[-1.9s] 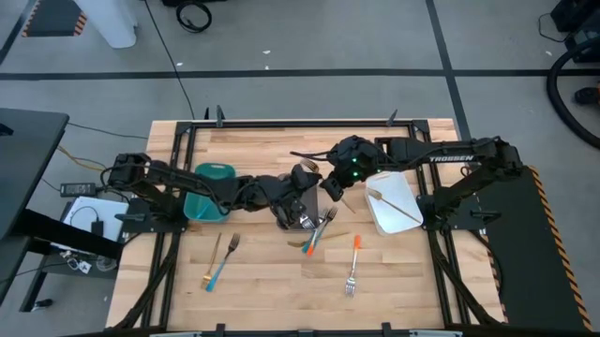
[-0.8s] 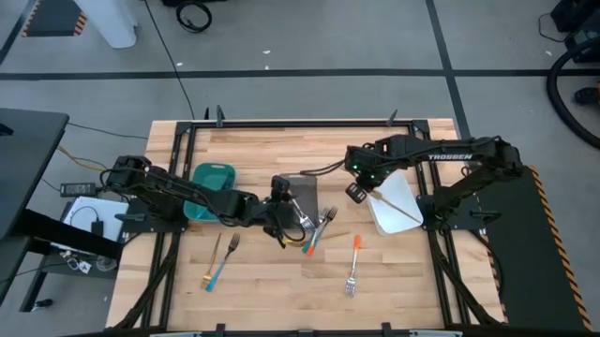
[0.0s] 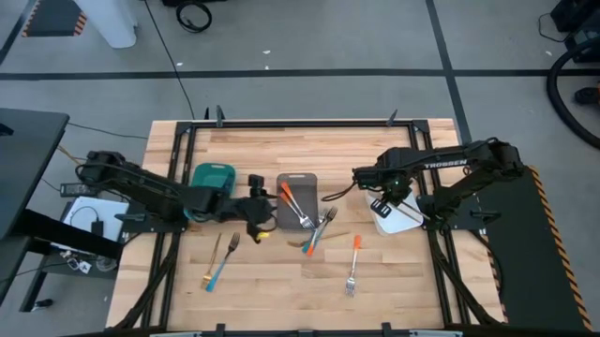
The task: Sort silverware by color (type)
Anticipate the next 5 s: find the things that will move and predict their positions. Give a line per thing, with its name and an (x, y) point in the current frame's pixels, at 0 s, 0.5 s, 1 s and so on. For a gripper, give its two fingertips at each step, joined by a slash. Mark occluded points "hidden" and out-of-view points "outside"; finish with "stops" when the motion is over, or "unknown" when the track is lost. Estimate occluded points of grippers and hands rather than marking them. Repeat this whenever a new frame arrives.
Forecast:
robot's left gripper: (278, 197)/(277, 206) (268, 195)/(269, 206) (267, 197)/(268, 207) (267, 197)/(267, 208) (263, 199)/(264, 209) (258, 205)/(259, 215) (255, 221)/(257, 230) (241, 238)/(244, 246) (230, 260)/(232, 266) (229, 268)/(232, 274) (222, 274)/(227, 279)
robot's right gripper: (398, 203)/(398, 202) (394, 207)/(395, 207) (390, 207)/(391, 206) (390, 210)/(393, 206) (384, 200)/(387, 196) (371, 200)/(374, 197) (342, 209)/(344, 204) (328, 216)/(330, 211) (319, 227)/(320, 222) (320, 224)/(321, 220) (322, 222)/(323, 217)

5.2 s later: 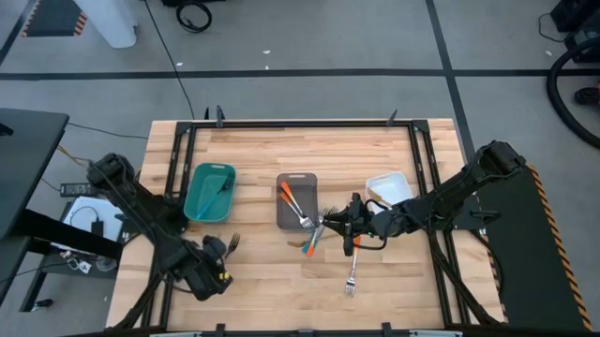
blue-handled fork: (223, 262) (223, 262) (223, 262) (223, 262) (224, 262) (222, 255) (222, 242) (223, 231) (224, 222) (217, 208) (215, 198)
robot's left gripper: (216, 269)/(221, 274) (212, 263)/(218, 268) (220, 259)/(225, 265) (223, 263)/(229, 268) (225, 263)/(226, 264) (225, 255)/(225, 256) (230, 248)/(230, 248) (226, 230)/(226, 231) (225, 223)/(226, 223) (220, 211)/(220, 211) (214, 194)/(214, 194)

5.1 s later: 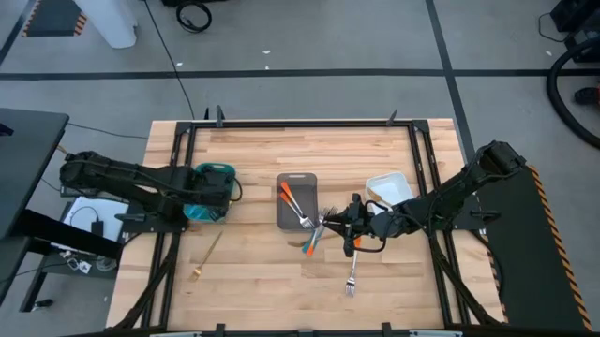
robot's left gripper: (212, 193)/(212, 193) (205, 194)/(205, 194) (210, 190)/(210, 190) (209, 194)/(210, 194) (212, 195)/(213, 196) (214, 191)/(219, 195) (222, 192)/(227, 197) (229, 203)/(233, 208) (236, 201)/(241, 206) (249, 203)/(252, 208) (256, 213)/(259, 219)

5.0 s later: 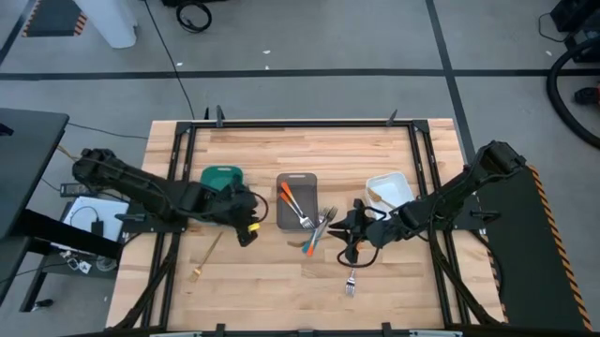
orange-handled fork: (318, 232) (318, 232) (318, 232) (318, 232) (318, 232) (318, 232) (317, 232) (316, 231) (314, 229) hidden (311, 213)
gray bin: (297, 201) (297, 201) (294, 198) (292, 198) (292, 198) (292, 198) (290, 195) stops
robot's left gripper: (256, 213)/(259, 219) (262, 220)/(264, 226) (260, 230)/(262, 236) (257, 230)/(259, 236) (257, 230)/(259, 236) (257, 231)/(258, 237) (248, 243)/(249, 249) stops
robot's right gripper: (328, 231)/(329, 227) (320, 243)/(322, 239) (314, 230)/(316, 226) (316, 238)/(316, 233) (320, 236)/(318, 231) (319, 234)/(316, 230) (318, 233)/(314, 230) (318, 232)/(316, 230) (318, 228)/(317, 228) (320, 223)/(319, 223) (326, 210)/(325, 209)

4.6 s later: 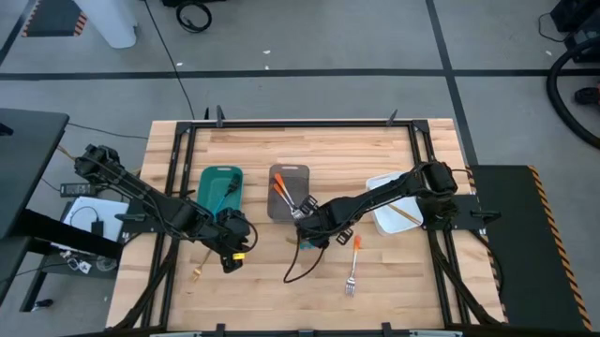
orange-handled fork: hidden (311, 213) (304, 204) (298, 202) (293, 200) (288, 198) stops
robot's left gripper: (248, 242)/(249, 248) (248, 242)/(249, 248) (246, 240)/(247, 246) (239, 219)/(240, 225) (236, 218)/(238, 224) (235, 219)/(236, 225) (235, 219)/(237, 225) (233, 230)/(235, 236) (231, 235)/(233, 241) (223, 236)/(226, 241) (219, 243)/(222, 248)
robot's right gripper: (321, 220)/(320, 220) (324, 215)/(324, 214) (309, 211)/(309, 210) (289, 191)/(289, 190) (287, 191)/(287, 191) (286, 198)/(286, 198) (288, 200)/(290, 198) (287, 194)/(290, 190) (285, 193)/(288, 187) (285, 213)/(287, 205) (287, 226)/(288, 218)

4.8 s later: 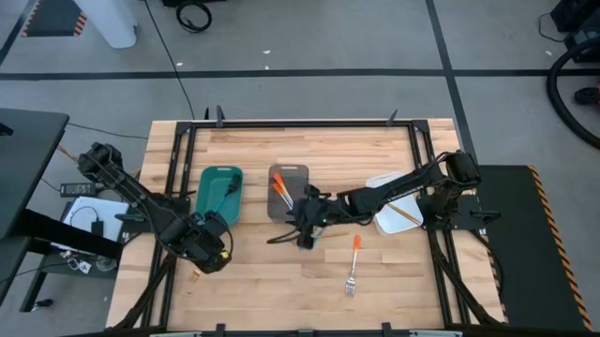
gold fork: (206, 257) hidden hidden hidden hidden hidden hidden hidden hidden hidden (221, 250)
robot's left gripper: (220, 241)/(223, 246) (216, 247)/(220, 252) (217, 248)/(221, 253) (213, 252)/(218, 257) (204, 257)/(207, 260) (202, 263)/(204, 265) (199, 265)/(204, 269) (194, 266)/(199, 270) (198, 267)/(200, 268) (206, 260)/(206, 260) (225, 255)/(226, 255)
robot's right gripper: (286, 221)/(287, 214) (289, 231)/(291, 223) (289, 238)/(291, 230) (289, 240)/(291, 232) (289, 242)/(291, 233) (289, 241)/(291, 233) (289, 241)/(291, 233) (289, 241)/(291, 233) (293, 242)/(294, 233) (296, 244)/(296, 236) (294, 251)/(294, 245)

